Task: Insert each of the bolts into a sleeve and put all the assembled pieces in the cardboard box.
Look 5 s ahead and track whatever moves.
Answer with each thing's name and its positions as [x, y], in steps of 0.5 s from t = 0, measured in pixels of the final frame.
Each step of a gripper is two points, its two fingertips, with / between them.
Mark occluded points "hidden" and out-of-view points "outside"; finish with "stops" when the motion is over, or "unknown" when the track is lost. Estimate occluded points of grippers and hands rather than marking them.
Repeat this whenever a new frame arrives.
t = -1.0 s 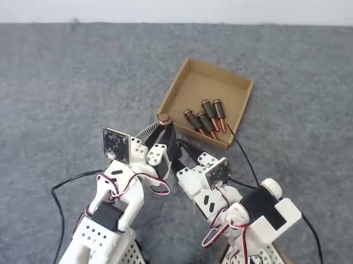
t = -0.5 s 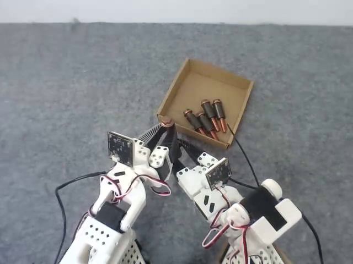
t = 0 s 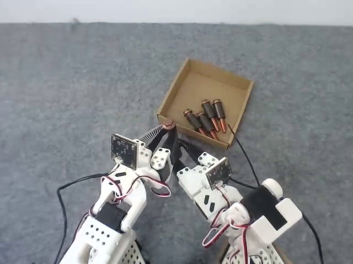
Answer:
copper bolt: [172, 135] [179, 146] [180, 146] [180, 146] [183, 145] [186, 144] [187, 143] [191, 138] [195, 132] [205, 119] [219, 101]
black sleeve: [175, 148] [179, 146] [180, 145] [180, 145] [183, 144] [186, 143] [187, 142] [191, 138] [195, 131] [205, 117] [219, 98]
left gripper: [164, 125]/[174, 127] [168, 130]/[183, 140] [166, 127]/[175, 133] [164, 125]/[168, 126] [133, 133]/[137, 133] [102, 141]/[105, 141] [100, 144]/[104, 144] [102, 147]/[106, 147] [107, 148]/[110, 148] [110, 147]/[114, 147] [114, 144]/[117, 144]
right gripper: [170, 147]/[179, 140] [174, 144]/[186, 139] [175, 144]/[187, 139] [175, 144]/[188, 139] [178, 142]/[190, 137] [181, 141]/[193, 136] [183, 140]/[195, 135] [185, 136]/[198, 130] [189, 129]/[201, 123] [199, 115]/[212, 110] [212, 95]/[226, 93]

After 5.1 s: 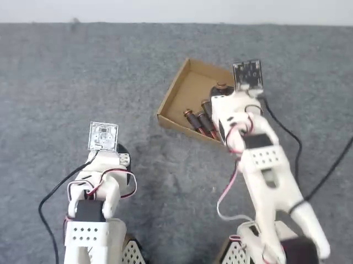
copper bolt: [222, 97] [224, 107] [227, 112] stops
black sleeve: [222, 95] [223, 104] [226, 108] [230, 108] stops
left gripper: [114, 144]/[117, 144] [115, 142]/[118, 142] [115, 141]/[118, 141] [115, 141]/[118, 141] [115, 141]/[118, 141] [115, 141]/[118, 141] [115, 144]/[119, 144] [114, 147]/[118, 147] [108, 149]/[111, 149] [105, 152]/[108, 152] [108, 158]/[111, 158]
right gripper: [215, 91]/[229, 89] [218, 100]/[230, 98] [222, 104]/[232, 103] [226, 103]/[237, 102] [231, 98]/[245, 98] [251, 85]/[267, 85] [258, 114]/[268, 113] [257, 149]/[261, 147] [243, 163]/[248, 160] [242, 170]/[246, 168] [242, 180]/[246, 178]

